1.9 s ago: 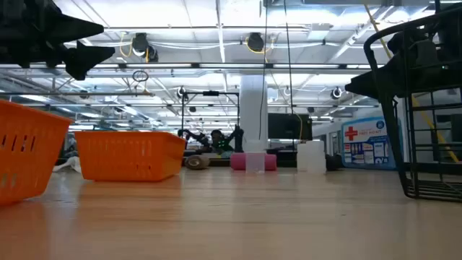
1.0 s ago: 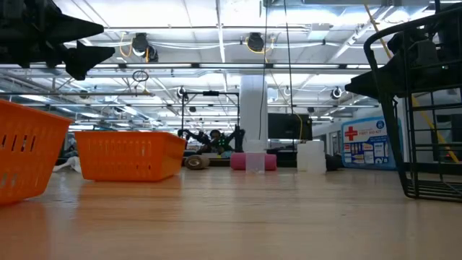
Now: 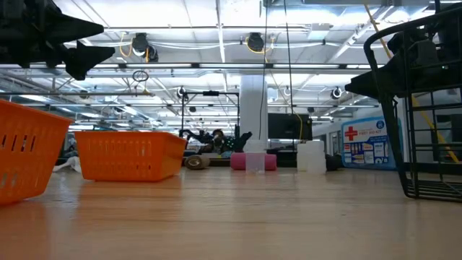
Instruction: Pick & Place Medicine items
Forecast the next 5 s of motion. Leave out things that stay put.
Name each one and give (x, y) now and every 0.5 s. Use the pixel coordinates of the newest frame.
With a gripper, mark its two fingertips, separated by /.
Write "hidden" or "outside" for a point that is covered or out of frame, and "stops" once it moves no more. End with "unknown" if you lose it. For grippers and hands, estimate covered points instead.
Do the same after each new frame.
robot's right gripper: (354, 94)/(350, 97) (354, 94)/(350, 97) (354, 94)/(350, 97) (354, 94)/(350, 97) (354, 94)/(350, 97) (352, 83)/(348, 89) (347, 70)/(346, 81) (324, 75)/(334, 84) (321, 134)/(336, 132) (326, 150)/(340, 148) (336, 136)/(348, 139)

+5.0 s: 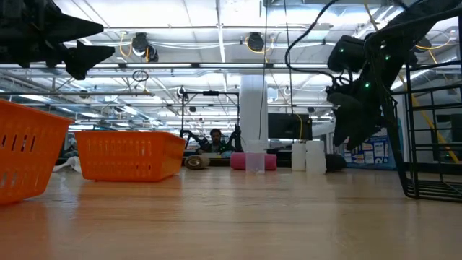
black bandage roll: (327, 162) (325, 162) (324, 161) (332, 161) (326, 137) (304, 98) (293, 59) (288, 41) (276, 40) (266, 41) (262, 42)
robot's left gripper: (116, 48)/(102, 27) (116, 48)/(102, 27) (116, 48)/(102, 27) (116, 48)/(102, 27) (116, 48)/(102, 27) (116, 48)/(102, 27) (116, 47)/(102, 25) (115, 37)/(101, 6) (114, 58)/(114, 31) (147, 58)/(150, 35) (228, 23)/(239, 8)
robot's right gripper: (336, 136)/(348, 139) (331, 131)/(329, 126) (335, 159)/(327, 148) (344, 161)/(340, 154) (340, 139)/(340, 136) (318, 103)/(319, 106) (296, 54)/(294, 61) (296, 35)/(291, 43) (284, 41)/(280, 49) (266, 52)/(264, 60) (262, 47)/(260, 56)

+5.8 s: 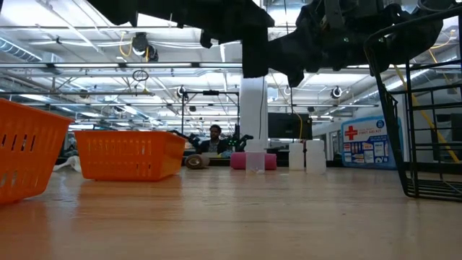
black bandage roll: (256, 43) (235, 14) (209, 2) (218, 3) (235, 6) (248, 34) (248, 56) (233, 64) (221, 51) (207, 33) hidden
robot's left gripper: (264, 29)/(274, 20) outside outside outside outside (229, 3)/outside (223, 25)/(229, 8) (235, 74)/(233, 63) (237, 74)/(236, 69) (186, 18)/(186, 12) outside
robot's right gripper: (263, 50)/(261, 58) (264, 56)/(261, 65) (259, 39)/(258, 49) (238, 9)/(239, 25) (237, 11)/(240, 20) (251, 34)/(251, 36) (269, 60)/(268, 62) (254, 74)/(253, 76) (254, 74)/(253, 76) (280, 57)/(275, 63) (290, 61)/(286, 67)

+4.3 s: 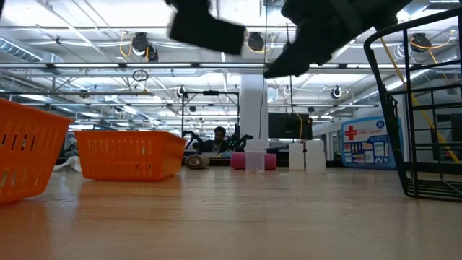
black bandage roll: (207, 33) hidden hidden hidden (5, 68) (13, 109) (14, 126) (16, 170) stops
orange plastic basket: (26, 152) (26, 152) (26, 152) (26, 152) (28, 152) (36, 152) stops
robot's left gripper: (214, 40)/(213, 36) outside outside outside outside outside outside/(6, 95) (29, 54)/(78, 2) outside (166, 21)/(185, 16) (228, 3)/outside
robot's right gripper: (272, 70)/(268, 75) (289, 61)/(284, 66) (290, 61)/(286, 68) (288, 23)/(282, 33) (289, 17)/(284, 27) (289, 15)/(284, 25) (289, 15)/(284, 25) (289, 15)/(284, 25) (297, 36)/(291, 45) (289, 69)/(287, 72) (281, 76)/(282, 78)

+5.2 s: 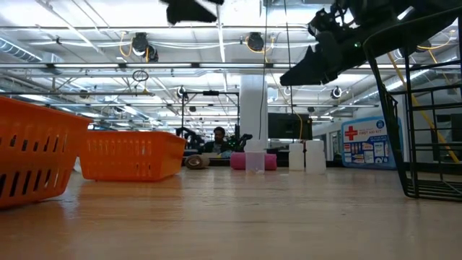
white plastic bottle: (315, 157) (315, 157) (315, 157) (315, 157) (315, 157) (315, 157) (315, 157) (307, 157) (295, 157) stops
robot's left gripper: (217, 20)/(222, 2) (153, 52)/(156, 36) (144, 59)/(146, 43) stops
robot's right gripper: (283, 78)/(284, 80) (306, 105)/(307, 107) (332, 134)/(331, 134) (326, 151)/(324, 151) (321, 148)/(319, 149) (328, 161)/(324, 159) (322, 164)/(318, 161) (317, 162)/(316, 161) (315, 161)/(314, 160) (305, 153)/(305, 153) (298, 162)/(298, 161)

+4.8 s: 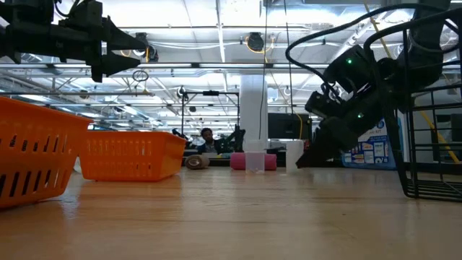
white plastic bottle: (295, 157) (295, 157) (288, 139) (271, 117) (270, 115) (270, 116) (269, 117) (257, 108) (204, 76) (183, 98) (162, 120)
robot's left gripper: (143, 60)/(146, 44) (143, 61)/(146, 43) (161, 46)/(164, 24) (229, 60)/(233, 43) (272, 92)/(276, 81) (272, 109)/(280, 105) (274, 108)/(280, 104) (265, 92)/(269, 89) (195, 64)/(199, 58) (163, 98)/(160, 93) (166, 120)/(163, 117)
robot's right gripper: (300, 159)/(300, 158) (296, 167)/(296, 165) (287, 147)/(288, 147) (268, 126)/(267, 127) (268, 127)/(267, 127) (269, 129)/(267, 129) stops

